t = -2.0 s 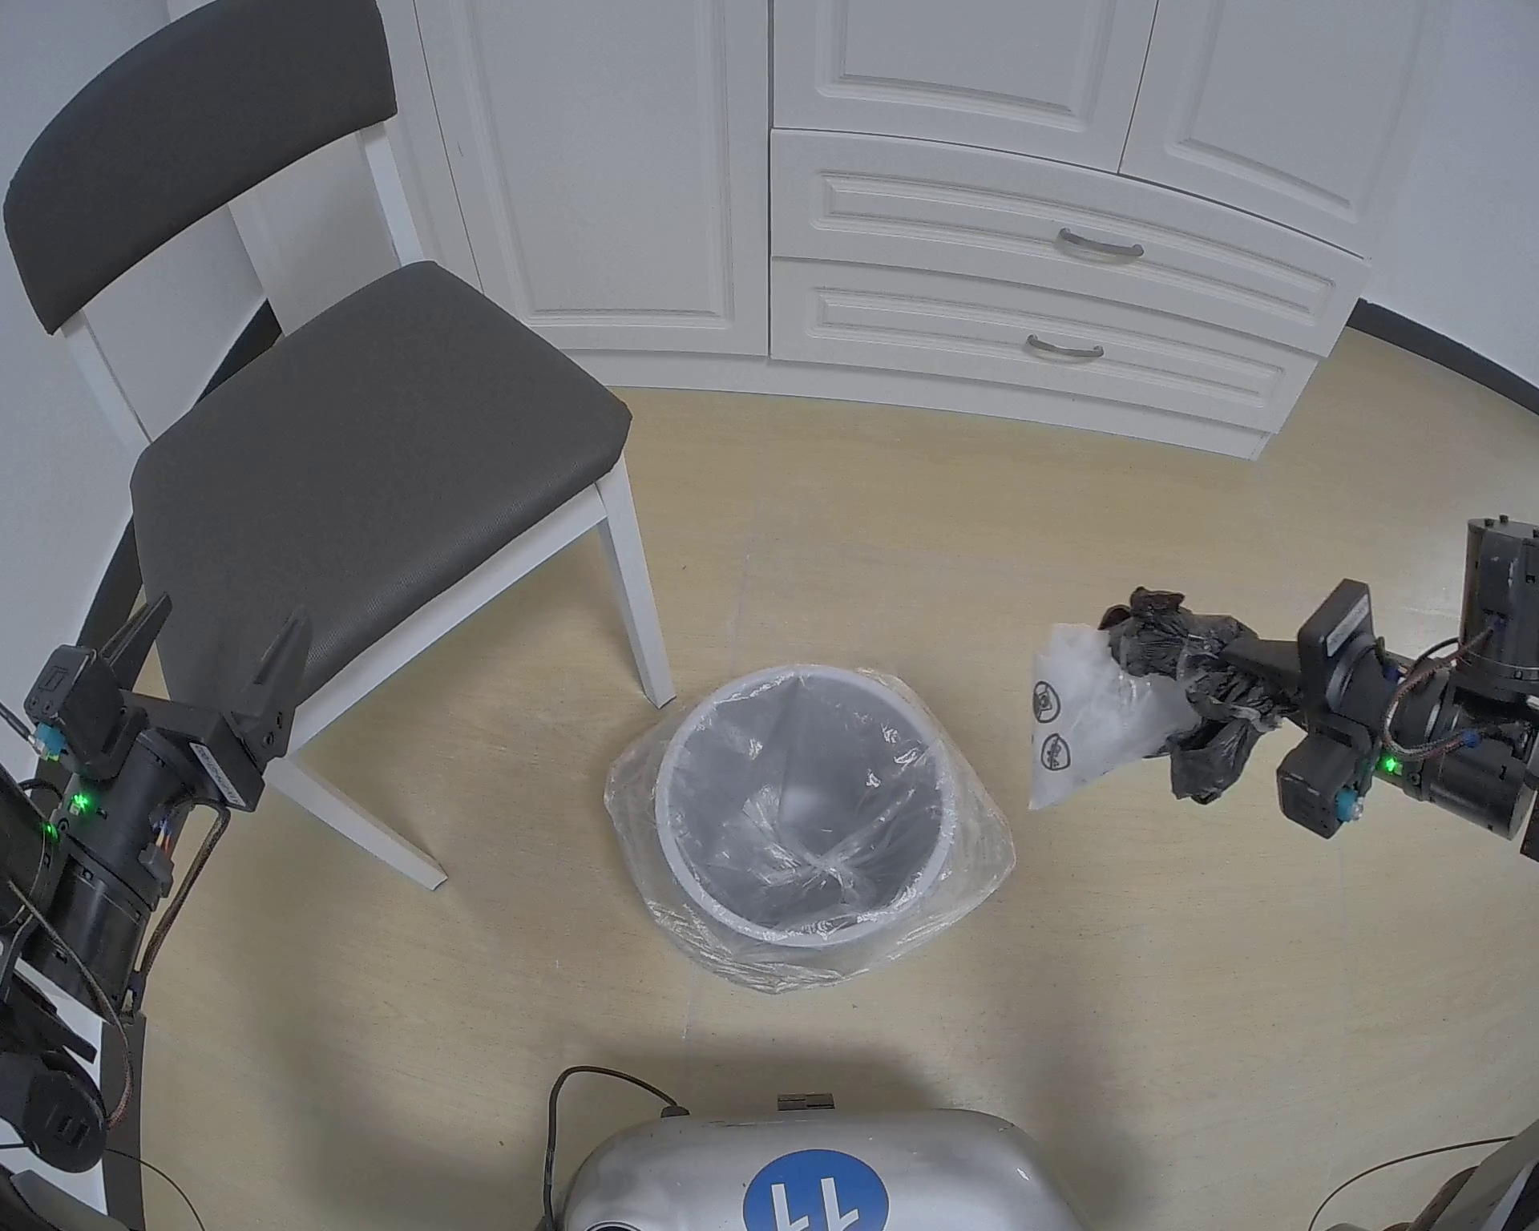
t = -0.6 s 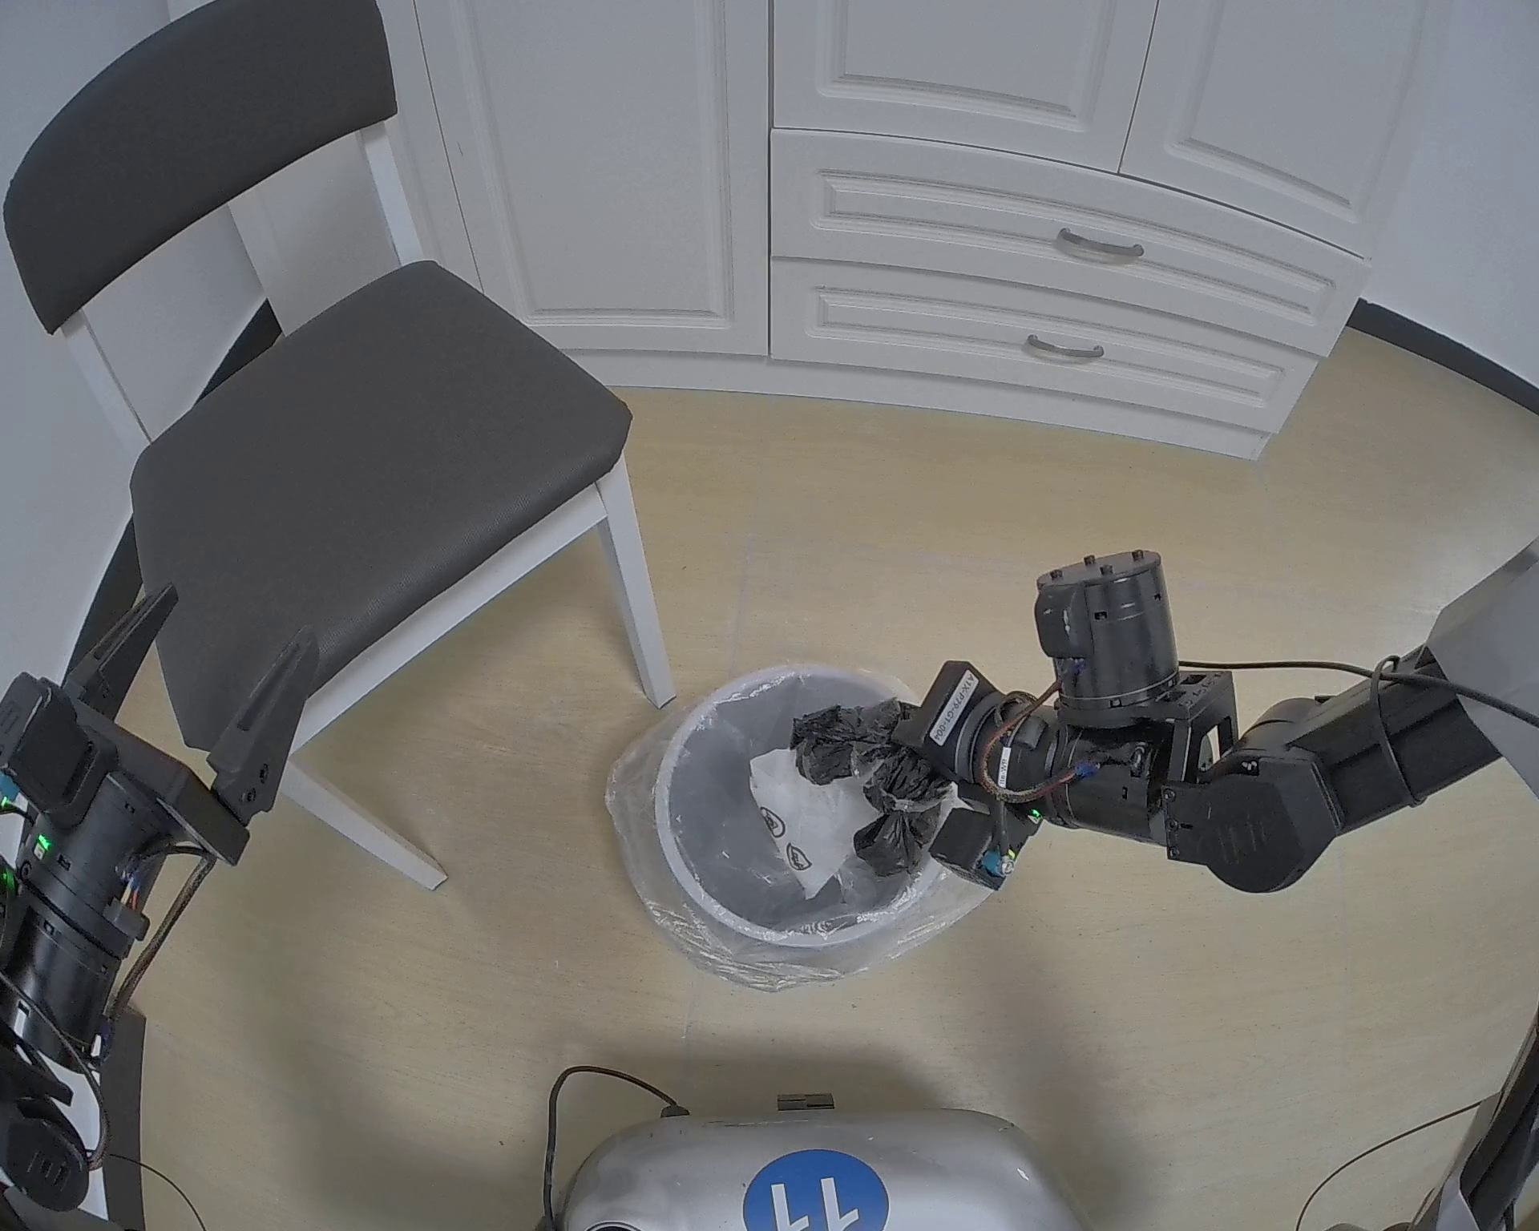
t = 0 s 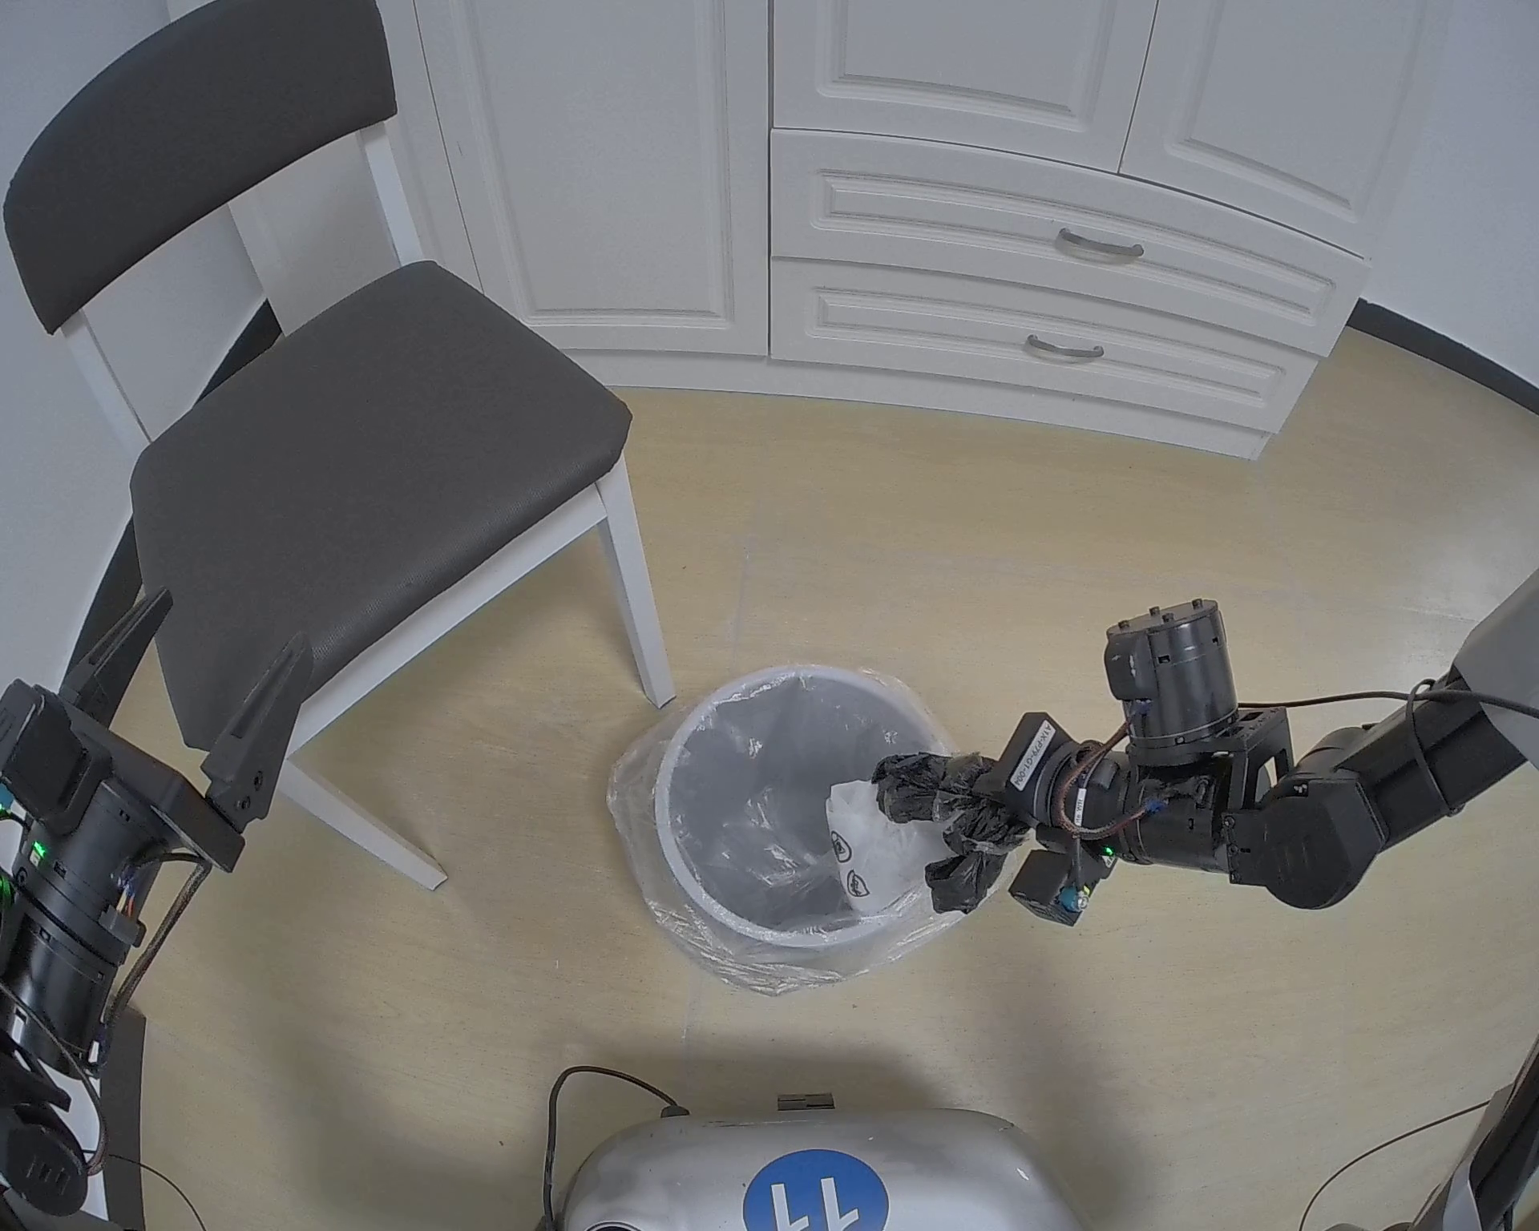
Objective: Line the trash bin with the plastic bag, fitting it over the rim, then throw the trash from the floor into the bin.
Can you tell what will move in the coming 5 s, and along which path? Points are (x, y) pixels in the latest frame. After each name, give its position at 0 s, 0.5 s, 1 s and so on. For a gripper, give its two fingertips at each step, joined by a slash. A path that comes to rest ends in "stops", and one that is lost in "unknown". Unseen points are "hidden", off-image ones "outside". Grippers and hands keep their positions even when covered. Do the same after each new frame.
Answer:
crumpled black and white plastic trash: (921, 834) (849, 772) (844, 820) (830, 841) (802, 826) (783, 833) (807, 823) (834, 773) (813, 825) stops
robot's left gripper: (165, 602)/(298, 645) (174, 614)/(308, 661) (186, 625)/(320, 673) (193, 633)/(327, 681) (199, 641)/(333, 689) stops
robot's right gripper: (988, 791)/(982, 786) (911, 728)/(906, 722) (864, 775)/(859, 770) (932, 792)/(927, 787) (850, 774)/(845, 769) (770, 766)/(765, 761) (870, 786)/(865, 781) (899, 733)/(895, 727) (875, 787)/(870, 782) (866, 785)/(861, 780) (885, 816)/(805, 730)

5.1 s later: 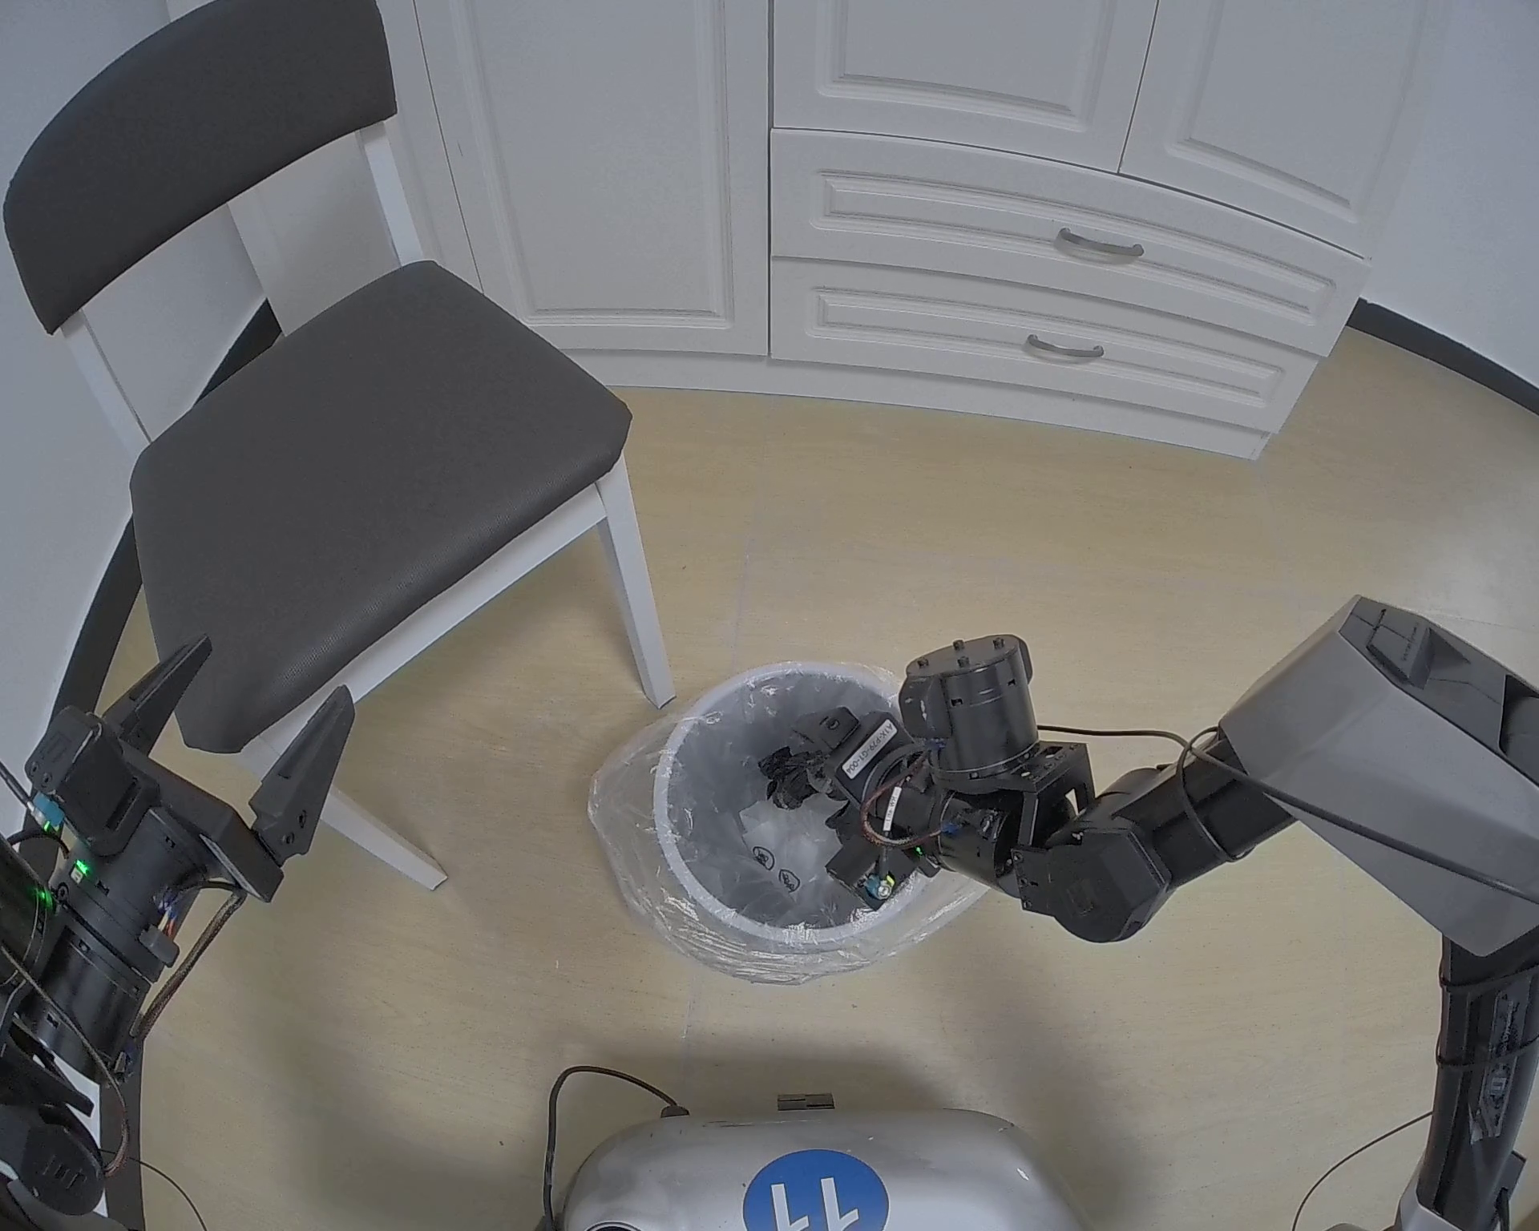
robot's left gripper: (205, 648)/(339, 698) (203, 647)/(337, 696) (202, 645)/(336, 694) (204, 646)/(339, 694) (209, 650)/(343, 698) (205, 649)/(339, 695) (198, 650)/(330, 694) (193, 669)/(323, 711) (211, 694)/(340, 734) (191, 640)/(311, 650) (69, 504)/(177, 481)
robot's right gripper: (881, 813)/(802, 727) (817, 813)/(740, 717) (910, 826)/(831, 735) (894, 810)/(821, 719) (816, 778)/(751, 683) (764, 781)/(713, 671) (848, 727)/(901, 568) (1210, 524)/(1334, 446) (1238, 460)/(1353, 470) (1209, 403)/(1308, 464) (1223, 459)/(1329, 505)

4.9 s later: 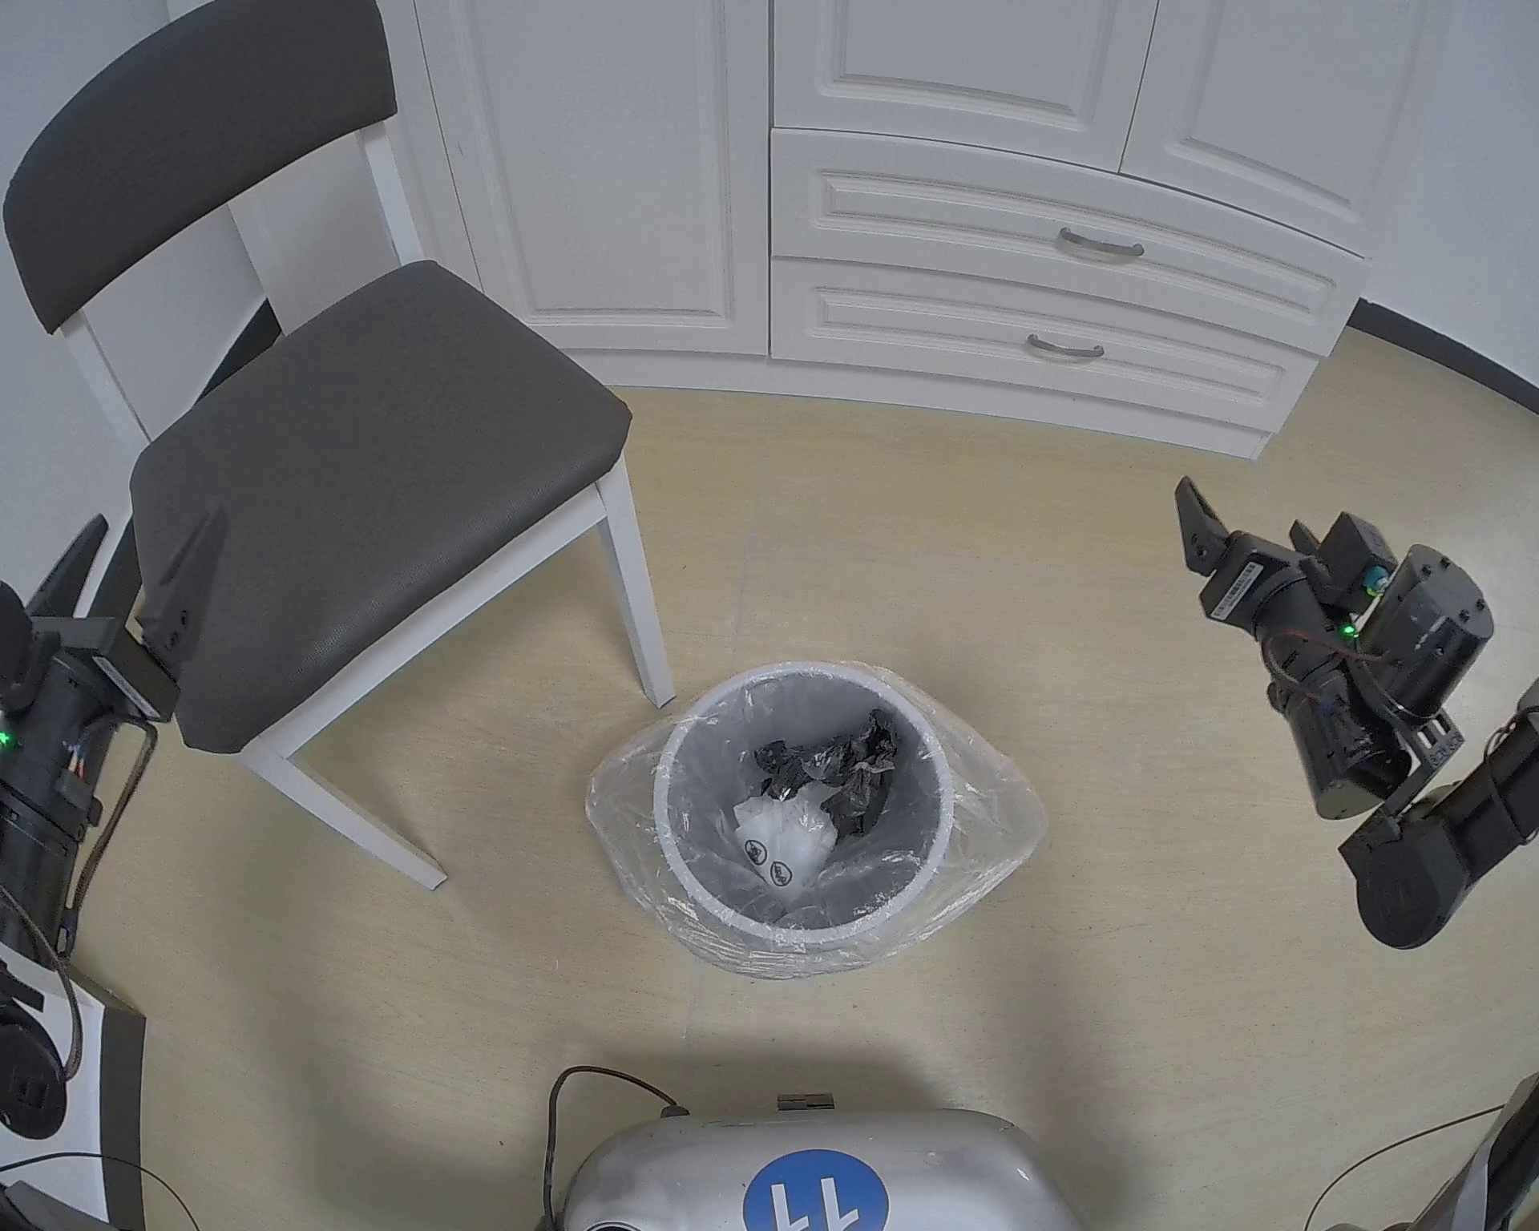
robot's left gripper: (99, 529)/(210, 511) outside/(43, 422) outside outside outside outside outside outside (14, 998)/(110, 1032) (34, 1017)/(134, 1052) (74, 1037)/(186, 1095)
robot's right gripper: (1192, 484)/(1297, 526) (1374, 457)/(1471, 505) (1480, 530)/outside outside outside outside outside outside outside outside outside

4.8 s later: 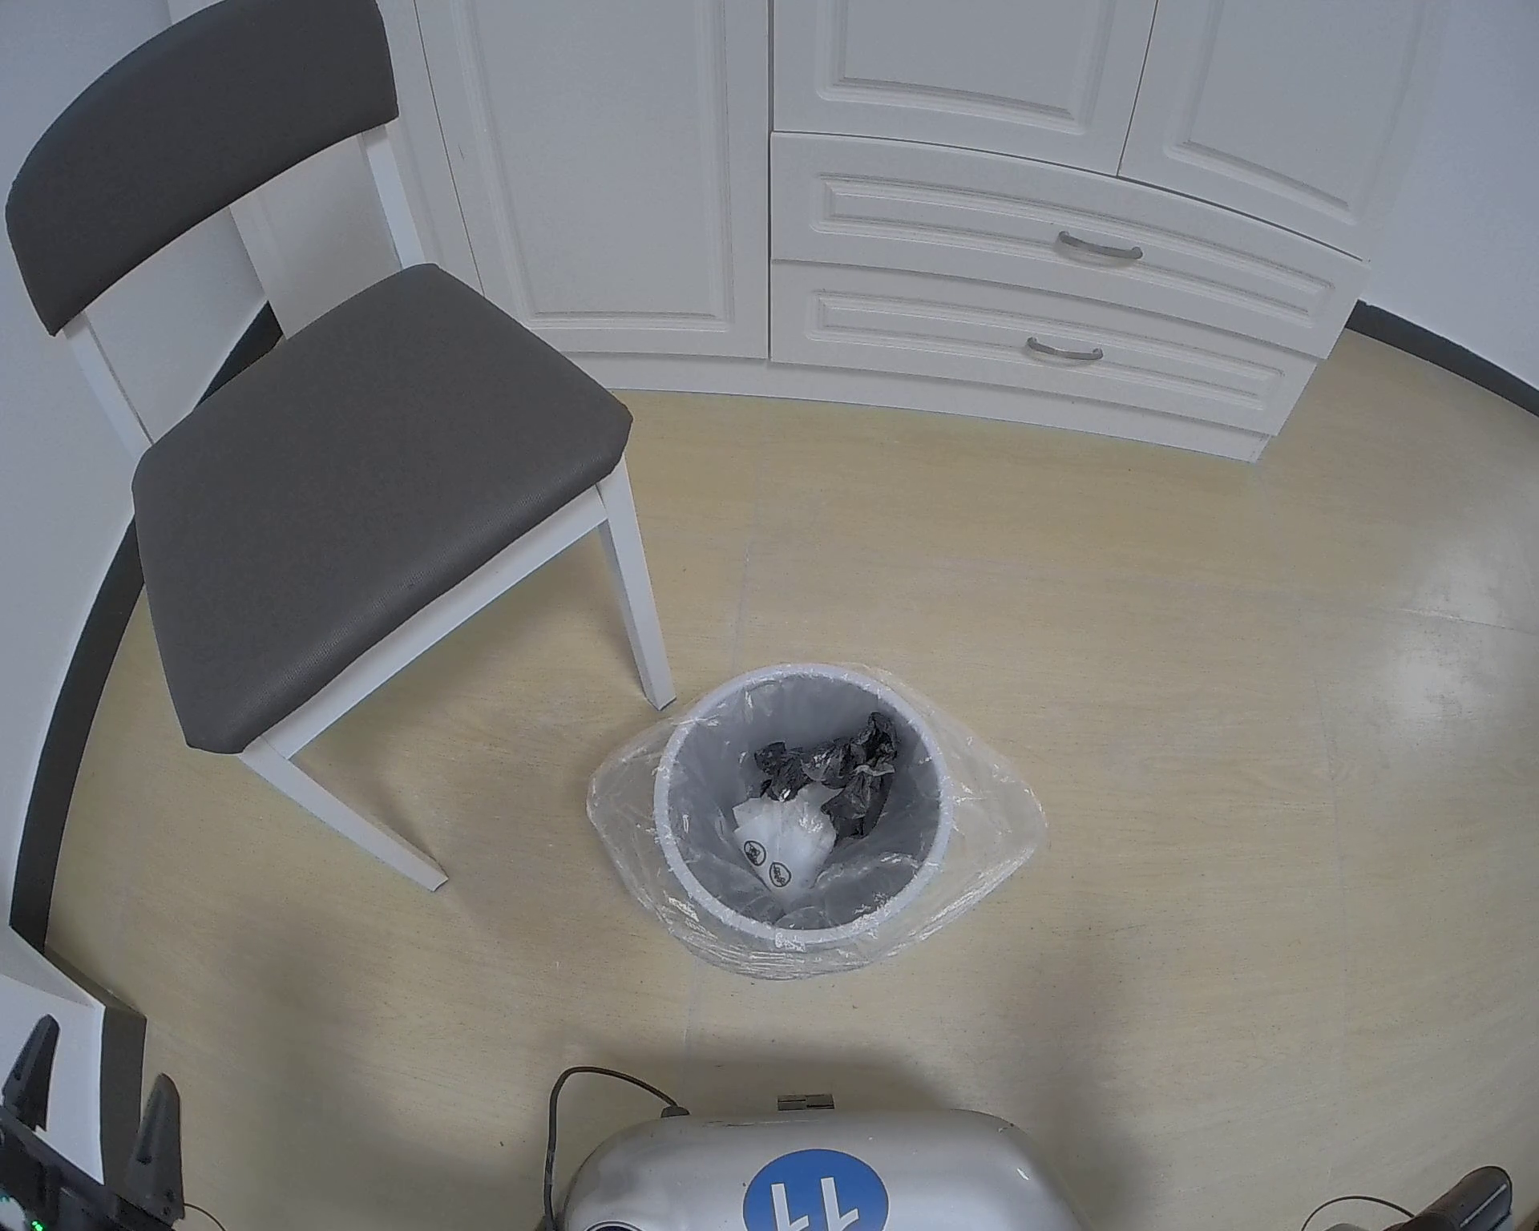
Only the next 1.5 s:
robot's right gripper: outside (1535, 954)/outside (1470, 1008)/outside (1435, 1045)/(1517, 992)

